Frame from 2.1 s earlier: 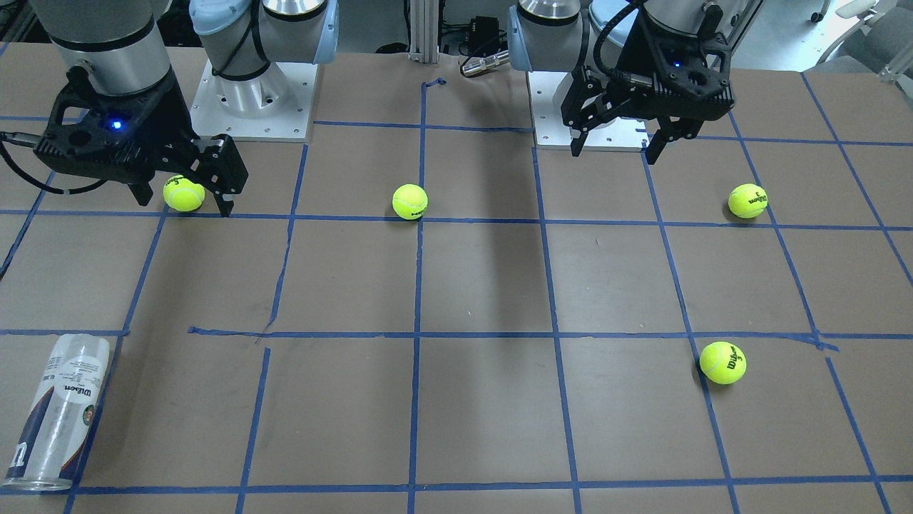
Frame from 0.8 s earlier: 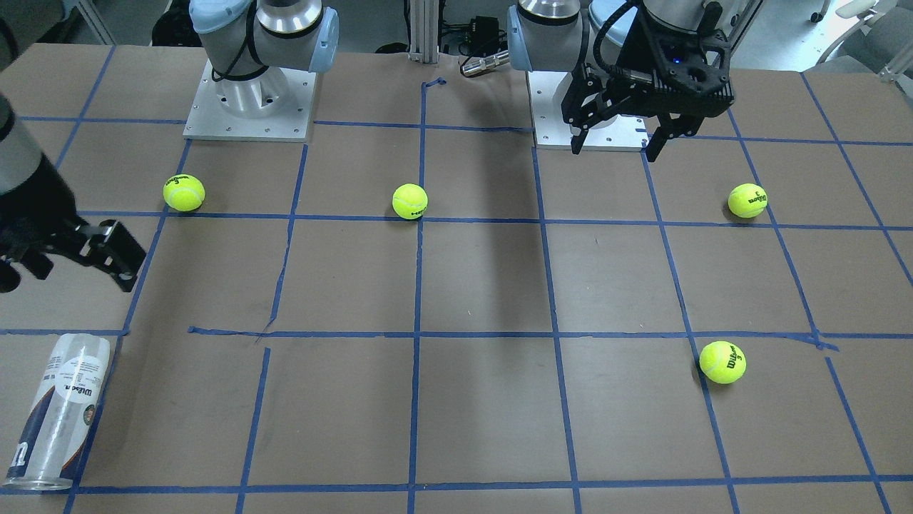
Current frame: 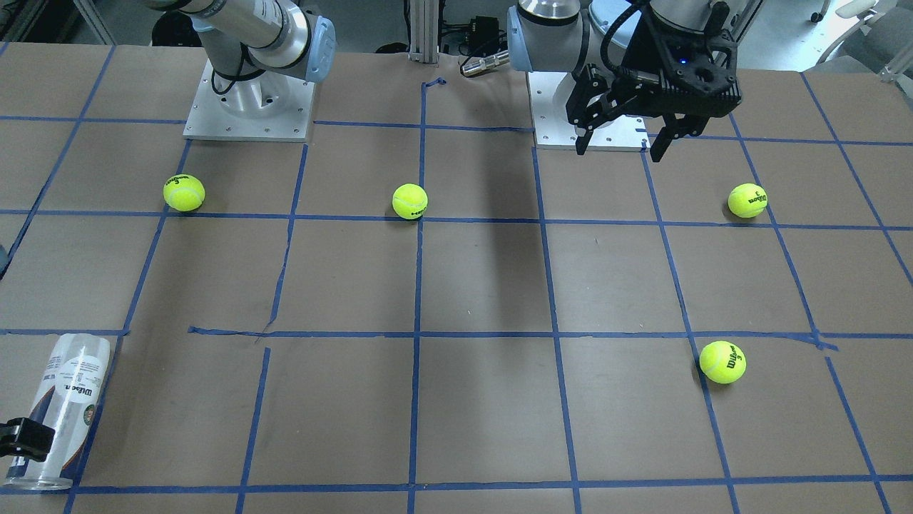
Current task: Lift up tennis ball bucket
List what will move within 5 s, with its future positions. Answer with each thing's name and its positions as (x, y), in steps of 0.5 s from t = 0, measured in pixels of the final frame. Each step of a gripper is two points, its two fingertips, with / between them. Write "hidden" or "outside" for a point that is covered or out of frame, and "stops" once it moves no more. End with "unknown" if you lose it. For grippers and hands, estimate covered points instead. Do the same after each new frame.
clear tennis ball can: (60, 410) (61, 410) (62, 411) (63, 411) (81, 404) (128, 385) (202, 386) (304, 404) (368, 386) (431, 368) (453, 365)
robot's right gripper: (40, 450)/outside (67, 466)/outside (78, 471)/(9, 481) (77, 477)/(16, 486) (67, 482)/(7, 491) (124, 450)/(65, 467) (257, 437)/(207, 477) (389, 415)/(359, 464) (479, 368)/(471, 414) (506, 347)/(510, 390) (519, 334)/(528, 377)

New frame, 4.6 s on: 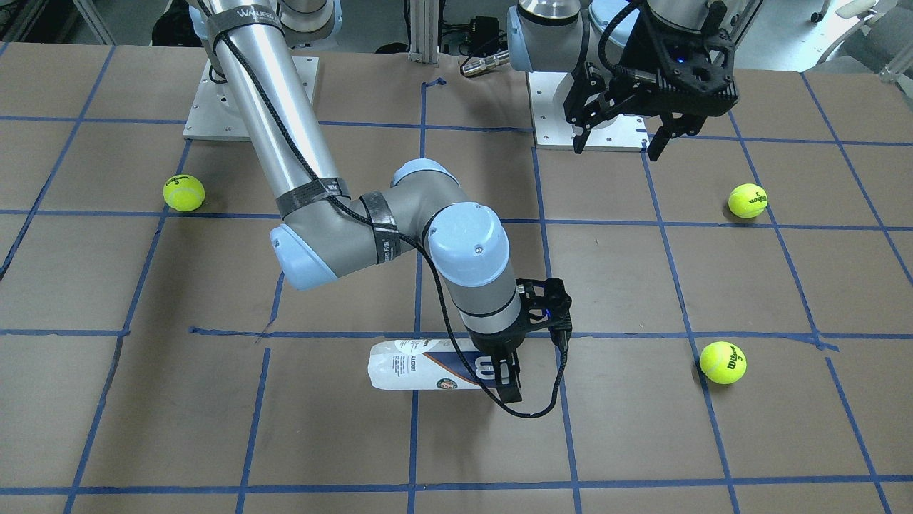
clear tennis ball can: (439, 366) (455, 365) (471, 364) (479, 364) (479, 364) (479, 364) (479, 364) (479, 364) (477, 364) (473, 365) (469, 365)
robot's left gripper: (652, 156)/(582, 150) (652, 157)/(583, 150) (653, 156)/(584, 149) (651, 156)/(582, 149) (649, 172)/(580, 165) (617, 230)/(553, 219) (600, 307)/(545, 296) (593, 361)/(544, 349) (564, 364)/(526, 351) (538, 357)/(507, 348) (518, 357)/(497, 351)
robot's right gripper: (508, 344)/(513, 388) (521, 332)/(531, 375) (523, 327)/(533, 379) (485, 356)/(480, 414) (420, 350)/(399, 415) (330, 262)/(288, 328) (244, 211)/(177, 267) (231, 180)/(148, 214) (247, 187)/(159, 206) (238, 193)/(149, 205) (224, 199)/(136, 209)

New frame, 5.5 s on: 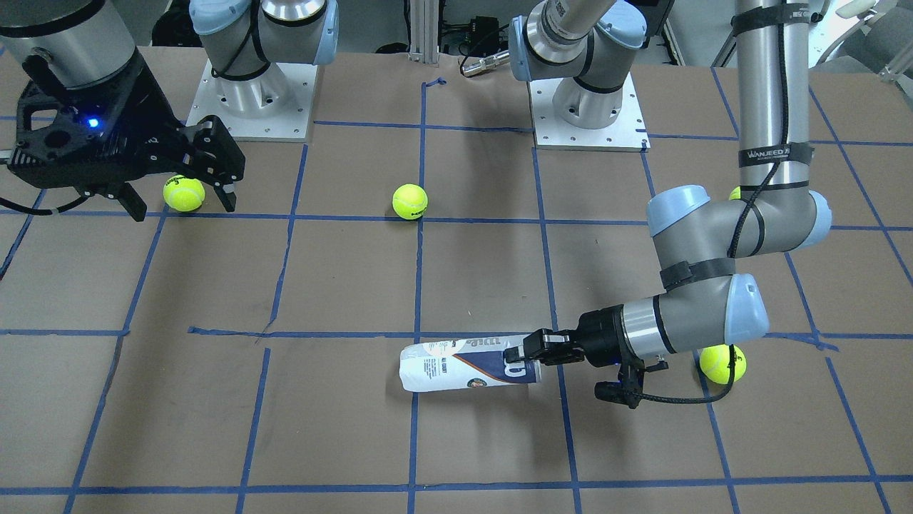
clear tennis ball can: (469, 364) (476, 360) (492, 359) (510, 362) (526, 377) (511, 386) stops
robot's left gripper: (506, 353)/(504, 352) (499, 347)/(497, 347) (494, 338)/(492, 338) (517, 339)/(513, 339) (513, 352)/(509, 352) (489, 367)/(485, 368) (477, 370)/(473, 370) (496, 363)/(452, 363) (517, 328)/(443, 327) (547, 234)/(471, 232) (612, 185)/(541, 187)

